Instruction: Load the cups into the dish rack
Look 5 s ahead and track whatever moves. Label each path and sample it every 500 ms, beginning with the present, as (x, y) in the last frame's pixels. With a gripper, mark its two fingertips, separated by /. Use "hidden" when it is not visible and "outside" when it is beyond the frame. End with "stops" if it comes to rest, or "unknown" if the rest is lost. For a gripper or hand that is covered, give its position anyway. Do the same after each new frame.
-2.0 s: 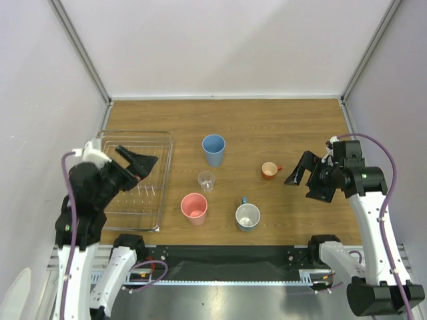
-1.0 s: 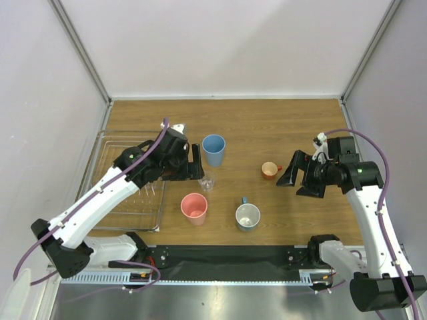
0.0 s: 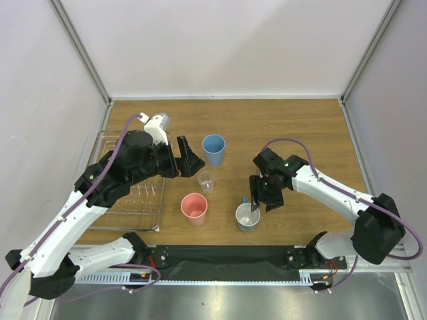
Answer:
blue mug with flower pattern: (248, 217) (244, 212) (252, 147) (243, 126) (230, 134) (226, 134) (223, 136) (221, 136) (200, 133) (161, 142) (153, 156)
robot's left gripper: (182, 162)/(204, 162) (187, 160)/(208, 161) (211, 142)/(219, 140) (220, 140)/(220, 127) (223, 141)/(218, 126) (223, 145)/(218, 129) (224, 148)/(221, 133) (225, 148)/(222, 134) (194, 139)/(198, 125) (148, 149)/(165, 139) (143, 158)/(160, 152)
robot's right gripper: (252, 209)/(266, 210) (254, 212)/(254, 212) (262, 151)/(262, 152) (251, 127)/(251, 127) (234, 136)/(234, 136) (229, 137)/(229, 137) (226, 139)/(226, 139) (226, 139)/(228, 140) (256, 128)/(265, 138) (268, 155)/(283, 165) (267, 140)/(284, 149)

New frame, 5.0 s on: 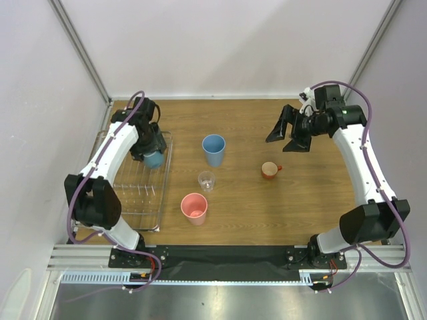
blue mug with flower pattern: (152, 157) (155, 167) stops
pink plastic cup: (194, 208) (194, 208) (194, 208) (194, 208) (194, 208) (194, 208) (194, 208) (196, 203) (207, 161) (209, 144) (206, 139)
robot's left gripper: (143, 159)/(161, 153) (147, 170)/(164, 164) (147, 172)/(164, 166) (144, 172)/(164, 165) (140, 166)/(162, 158) (135, 166)/(156, 154) (143, 176)/(163, 165) (153, 172)/(170, 163) (168, 146)/(176, 151) (182, 145)/(185, 157) (178, 140)/(182, 151)
robot's right gripper: (267, 140)/(283, 149) (266, 140)/(281, 149) (264, 138)/(279, 147) (258, 140)/(273, 149) (242, 145)/(258, 151) (203, 180)/(215, 178) (200, 199)/(208, 195) (207, 197)/(207, 197) (231, 148)/(231, 148) (226, 145)/(226, 145) (222, 142)/(222, 142)

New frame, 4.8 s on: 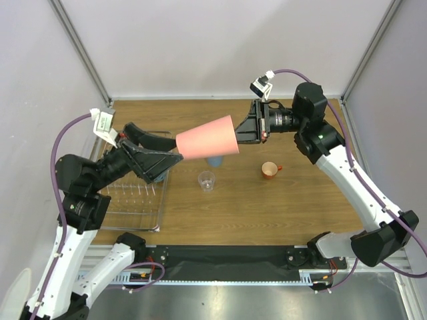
pink plastic cup: (208, 139) (203, 139) (202, 142) (197, 141) (195, 139) (166, 133) (136, 142) (129, 147) (142, 143) (149, 143) (152, 144)
robot's left gripper: (182, 141)/(184, 153) (176, 140)/(181, 150) (176, 139)/(177, 144) (182, 138)/(181, 142) (184, 139)/(184, 141) (156, 126)/(166, 119) (117, 148)/(131, 136) (115, 143)/(129, 134) (131, 140)/(145, 132) (140, 140)/(154, 133) (143, 142)/(157, 135)
robot's right gripper: (224, 141)/(224, 141) (220, 142)/(220, 142) (217, 144)/(217, 144) (213, 143)/(213, 143) (209, 140)/(209, 140) (238, 129)/(251, 138) (246, 146)/(265, 152) (245, 141)/(264, 147) (242, 138)/(261, 145) stops

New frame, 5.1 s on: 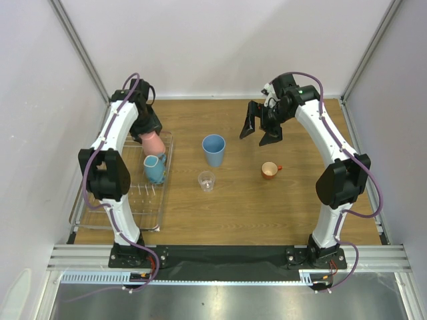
pink plastic cup: (153, 144) (148, 152) (153, 150) (154, 149) stops
blue plastic cup: (213, 149) (213, 149) (213, 149) (213, 149) (214, 149) (216, 146) (225, 132) (232, 145) (232, 141) (229, 139) (221, 131)
robot's left gripper: (143, 142)/(157, 135) (139, 149)/(153, 143) (144, 148)/(159, 141) (142, 147)/(161, 140) (139, 145)/(160, 136) (138, 144)/(159, 132) (167, 128)/(182, 123) (196, 128)/(205, 136) (216, 145)/(216, 159) (216, 141)/(214, 153) (216, 139)/(216, 145)
robot's right gripper: (241, 138)/(259, 144) (238, 139)/(257, 146) (237, 140)/(256, 146) (222, 139)/(241, 145) (217, 135)/(234, 139) (223, 146)/(225, 146) (239, 131)/(240, 131) (245, 151)/(245, 152) (245, 145)/(245, 146) (240, 145)/(240, 145) (238, 140)/(238, 144)

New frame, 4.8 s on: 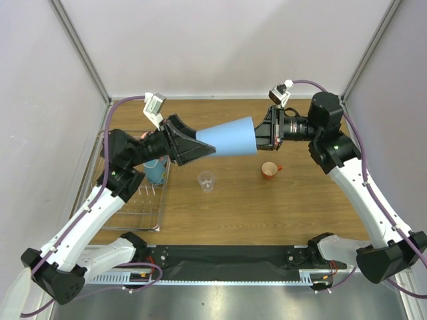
blue plastic cup: (228, 138) (211, 119) (127, 131) (120, 146) (131, 147) stops
small orange cup: (270, 170) (270, 170) (270, 170) (270, 170) (270, 170) (270, 170) (270, 170) (270, 170) (270, 170) (267, 169) (258, 154)
robot's left gripper: (216, 141)/(215, 147) (194, 124)/(202, 125) (107, 136)/(122, 124) (111, 146)/(126, 138) (124, 146)/(138, 139) (125, 145)/(139, 138) (123, 145)/(141, 136) (120, 144)/(140, 133) (123, 145)/(143, 129) (165, 140)/(182, 129) (195, 136)/(204, 133)
robot's right gripper: (239, 143)/(239, 143) (247, 130)/(256, 142) (253, 146)/(269, 157) (250, 133)/(267, 143) (252, 129)/(269, 139) (254, 127)/(271, 138) (254, 127)/(270, 138) (262, 139)/(280, 148) (274, 167)/(287, 172) (270, 173)/(275, 175) (261, 155)/(262, 155)

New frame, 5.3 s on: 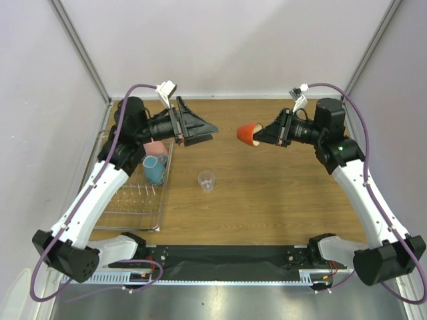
small orange cup: (250, 134) (238, 138) (231, 145) (230, 147) (230, 148) (220, 145) (165, 139) (128, 156) (128, 164) (132, 171) (132, 174)
robot's left gripper: (212, 136)/(217, 129) (230, 152)/(232, 140) (236, 155)/(236, 141) (239, 156)/(239, 142) (239, 156)/(239, 144) (236, 153)/(236, 142) (163, 143)/(172, 130) (119, 162)/(132, 151) (122, 167)/(135, 158) (128, 178)/(140, 169) (127, 179)/(139, 171)
robot's right gripper: (253, 136)/(253, 136) (240, 139)/(240, 139) (233, 145)/(233, 145) (231, 147)/(231, 147) (231, 147)/(232, 147) (235, 146)/(240, 142) (245, 140)/(256, 141) (246, 142)/(260, 147) (249, 134)/(263, 140) stops

